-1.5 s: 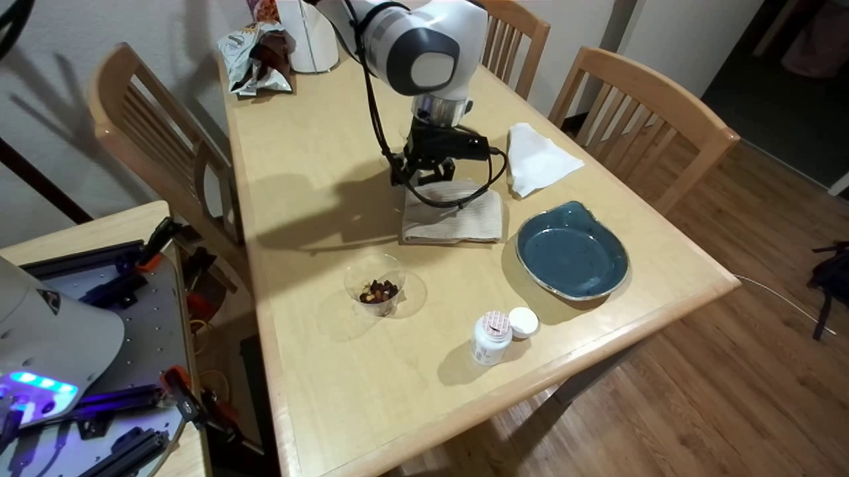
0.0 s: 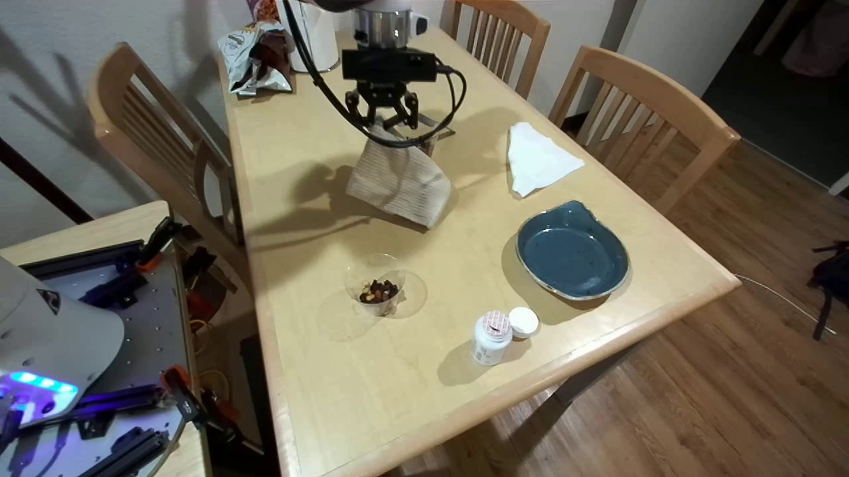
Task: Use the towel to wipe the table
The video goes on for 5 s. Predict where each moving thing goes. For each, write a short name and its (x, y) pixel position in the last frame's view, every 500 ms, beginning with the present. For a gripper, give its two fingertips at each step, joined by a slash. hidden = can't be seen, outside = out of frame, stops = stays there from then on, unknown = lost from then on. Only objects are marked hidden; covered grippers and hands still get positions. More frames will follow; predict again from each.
beige towel: (399, 178) (381, 179) (362, 181) (345, 183) (348, 184) stops
gripper: (382, 143)/(382, 143) (341, 117)/(341, 117) (318, 127)/(318, 127) (330, 162)/(323, 161) (343, 164)/(317, 159) (352, 161)/(311, 153) (353, 158)/(312, 150) (365, 147)/(325, 141) (396, 113)/(356, 108) (385, 139)/(350, 125) (379, 146)/(346, 129)

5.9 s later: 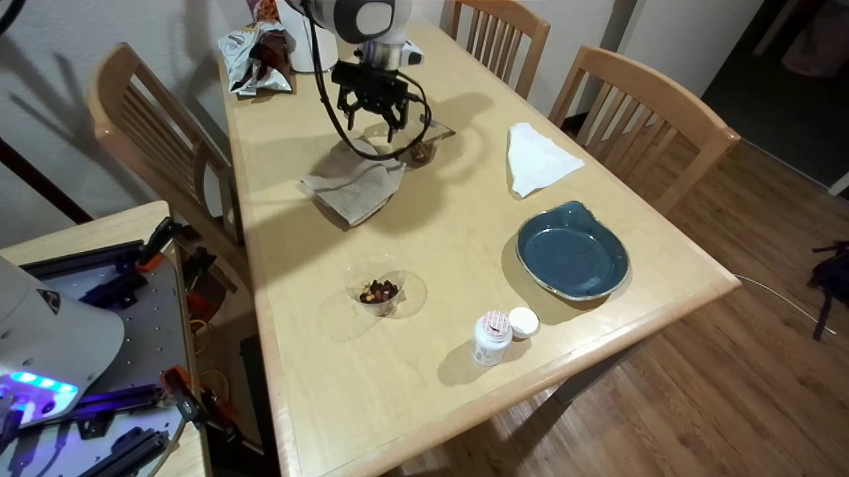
gripper: (388, 141)/(353, 129) (392, 107)/(354, 100) (370, 135)/(338, 120) (370, 133)/(338, 118) (346, 125)/(315, 111) (305, 150)/(278, 136) (307, 150)/(279, 136) (320, 164)/(293, 148) (323, 181)/(296, 165) (325, 185)/(305, 173) (313, 183)/(306, 179)

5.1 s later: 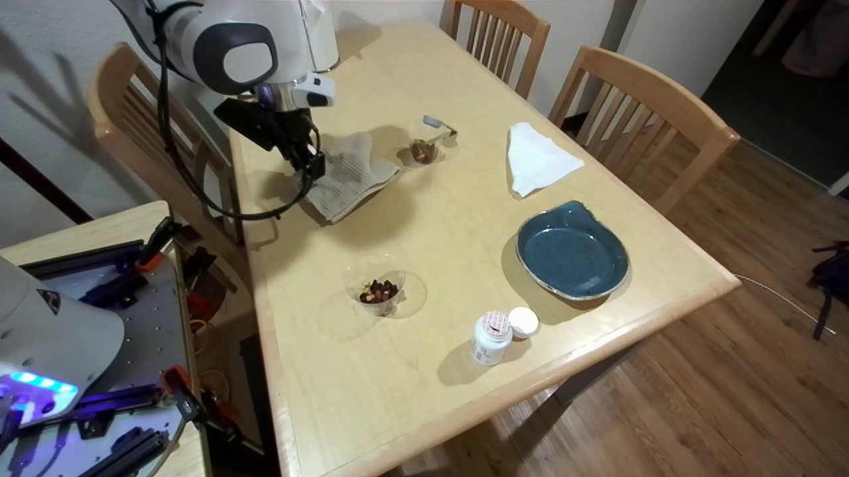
beige towel: (344, 178) (305, 190) (267, 203) (271, 189) (274, 175) (278, 146) (304, 120) (324, 98) (323, 111) (309, 140) (295, 172)
gripper: (309, 183)/(304, 180) (260, 199)/(257, 195) (220, 199)/(216, 196) (238, 177)/(233, 175) (247, 148)/(242, 147) (259, 103)/(254, 105) (290, 75)/(284, 78) (314, 49)/(309, 54) (311, 62)/(305, 66) (270, 139)/(264, 140) (253, 173)/(246, 174)

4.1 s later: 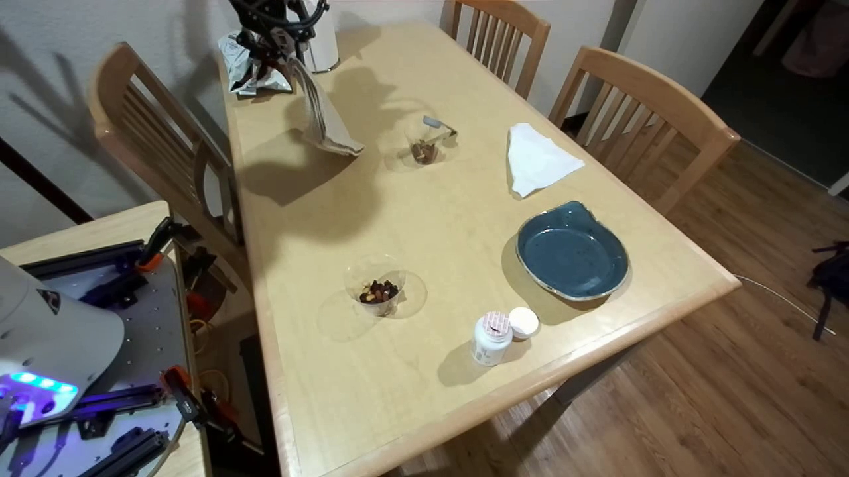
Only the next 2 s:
beige towel: (322, 113) (307, 144) (293, 176) (280, 192) (267, 205)
gripper: (307, 71)/(301, 75) (267, 147)/(260, 149) (251, 175)/(244, 176) (210, 204)/(199, 202) (217, 215)/(180, 204)

